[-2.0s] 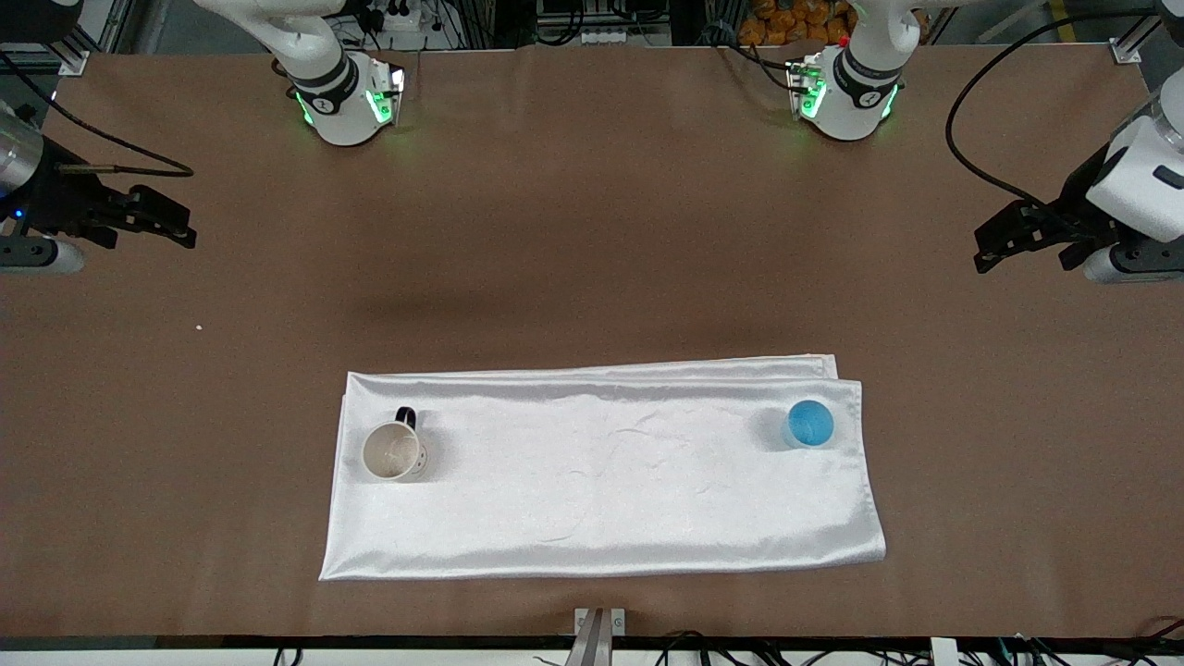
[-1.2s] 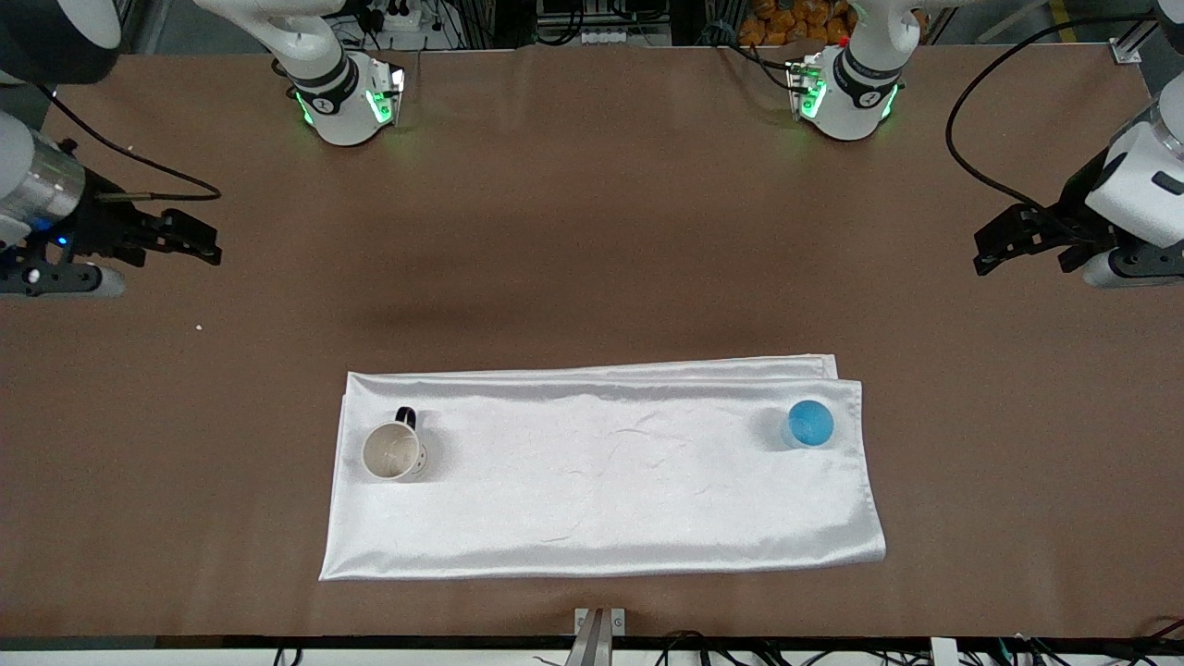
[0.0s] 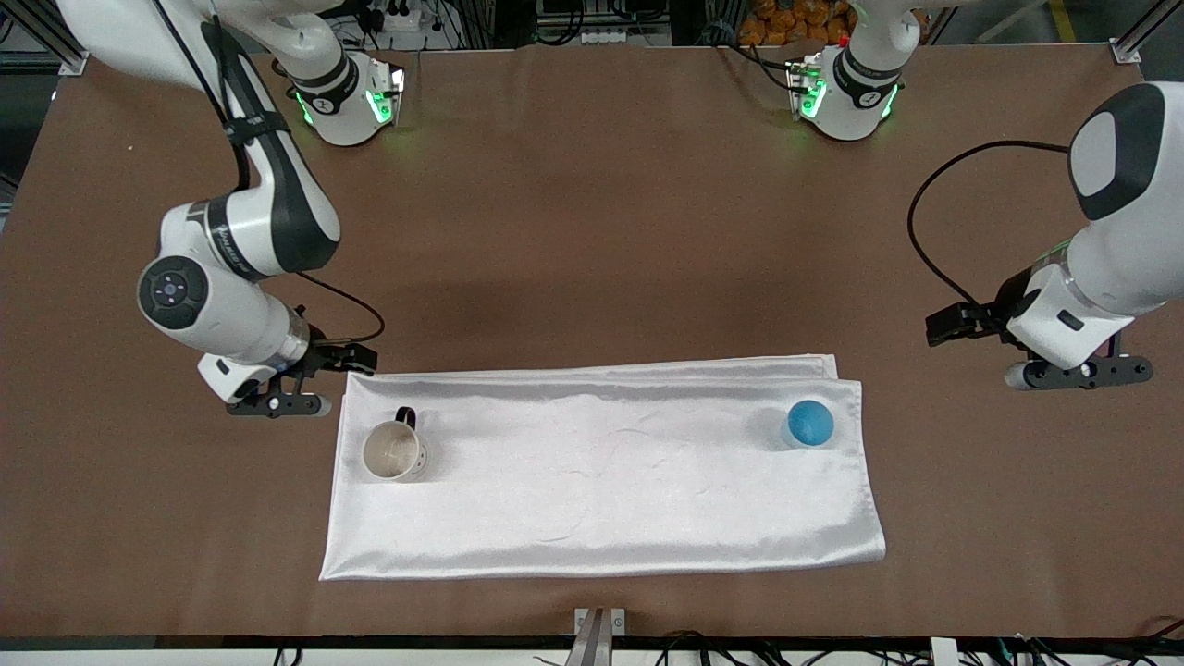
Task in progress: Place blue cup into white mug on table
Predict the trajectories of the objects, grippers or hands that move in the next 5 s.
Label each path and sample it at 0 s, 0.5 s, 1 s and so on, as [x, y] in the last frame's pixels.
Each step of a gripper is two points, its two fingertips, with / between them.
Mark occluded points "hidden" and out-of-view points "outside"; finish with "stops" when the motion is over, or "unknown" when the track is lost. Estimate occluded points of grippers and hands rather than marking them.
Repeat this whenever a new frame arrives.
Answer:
white mug with dark handle: [394, 450] [394, 450] [394, 450] [394, 453] [390, 466] [381, 466] [372, 426] [372, 372] [438, 333] [510, 308] [531, 301]
robot's left gripper: [932, 341]/[998, 337] [869, 382]/[928, 373] [838, 403]/[892, 394] [821, 411]/[873, 404] [812, 420]/[863, 413] [800, 430]/[849, 423] [803, 430]/[841, 425] [812, 429]/[825, 427] [817, 429]/[819, 428] [820, 437]/[822, 437] [828, 444]/[830, 444]
robot's right gripper: [316, 371]/[370, 370] [357, 402]/[408, 397] [370, 420]/[420, 414] [372, 436]/[422, 434] [389, 441]/[409, 440] [391, 440]/[397, 440] [376, 398]/[382, 399] [378, 340]/[383, 341] [457, 305]/[462, 306] [536, 282]/[542, 282] [564, 273]/[569, 274]

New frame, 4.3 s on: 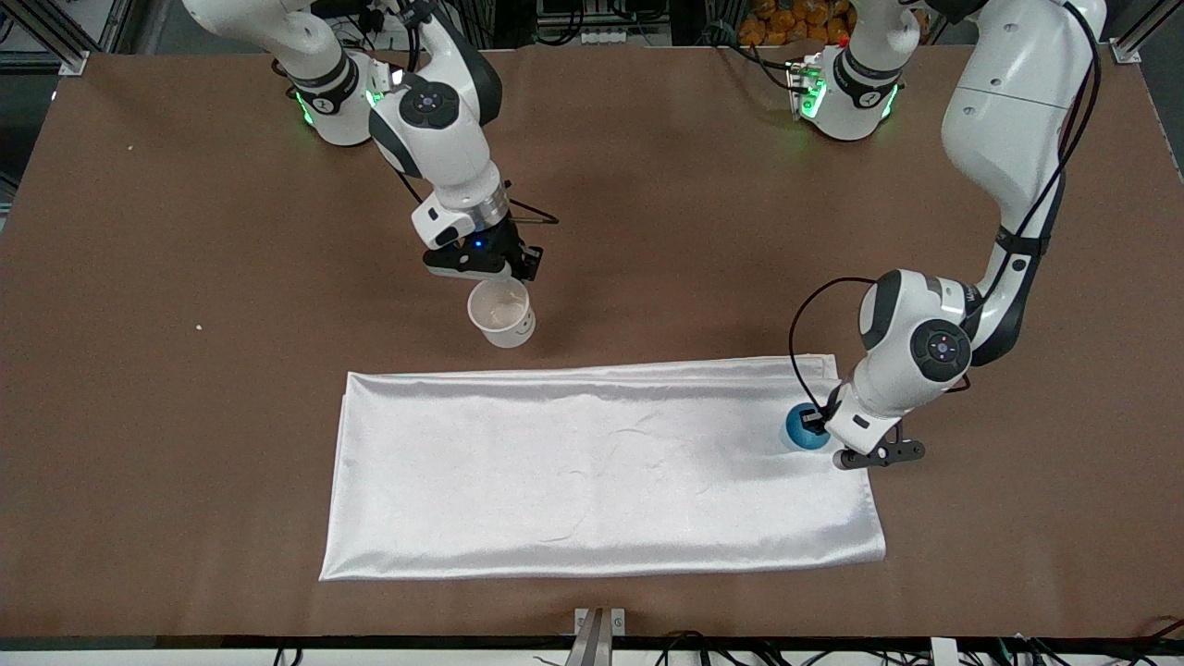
white mug with dark handle: [501, 311] [522, 304] [544, 296] [561, 290] stops
blue cup: [807, 427] [805, 431] [804, 435] [801, 438] [795, 430] [762, 409] [685, 370] [613, 326] [571, 289] [561, 282] [561, 287]
robot's left gripper: [817, 430]/[819, 430] [826, 443]/[828, 443] [822, 443]/[824, 443] [818, 444]/[820, 443] [816, 436]/[818, 436] [787, 417]/[789, 417] [710, 378]/[712, 377] [628, 323]/[631, 323] [586, 282]/[589, 282] [581, 269]/[584, 269] [582, 271]/[584, 271]
robot's right gripper: [514, 286]/[519, 286] [558, 274]/[562, 275] [571, 266]/[576, 267] [565, 262]/[584, 267] [543, 250]/[587, 265] [413, 323]/[463, 340] [270, 374]/[321, 385] [279, 359]/[332, 367] [255, 337]/[310, 338] [235, 316]/[291, 316] [205, 301]/[266, 303]

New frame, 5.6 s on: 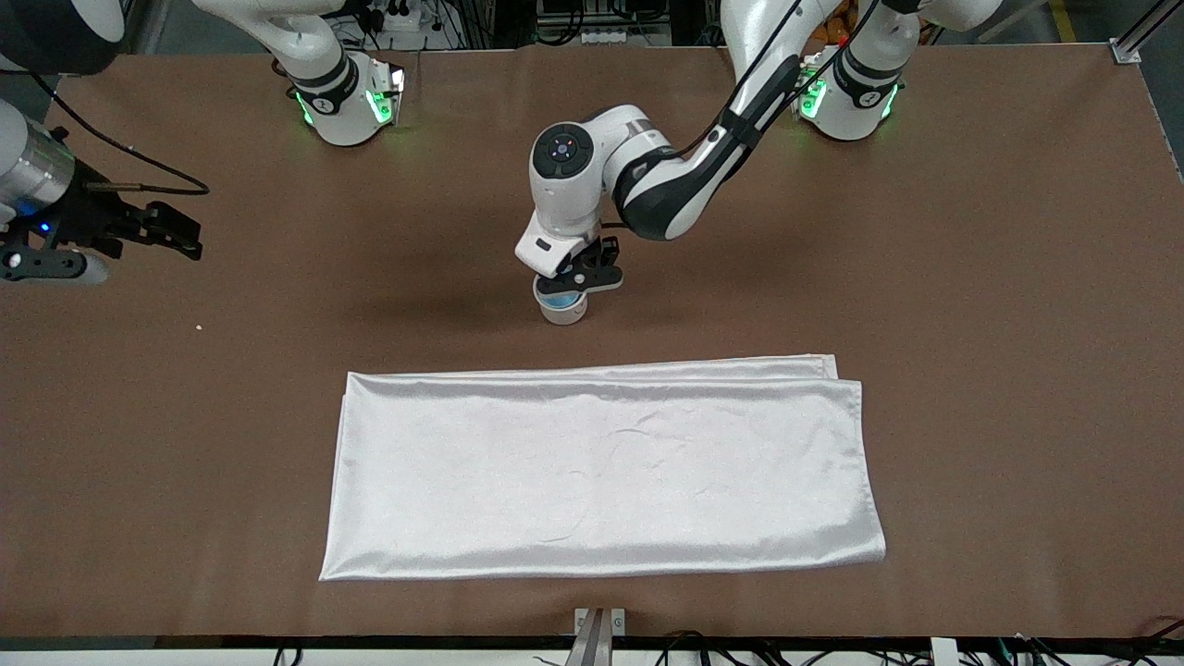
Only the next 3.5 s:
robot's left gripper: [559, 277]/[589, 272] [562, 294]/[618, 284] [662, 308]/[727, 295] [794, 316]/[866, 310] [895, 325]/[969, 319] [958, 308]/[1038, 308] [981, 290]/[1062, 289] [975, 274]/[1055, 273]
robot's right gripper: [125, 252]/[198, 253] [101, 235]/[176, 233] stops

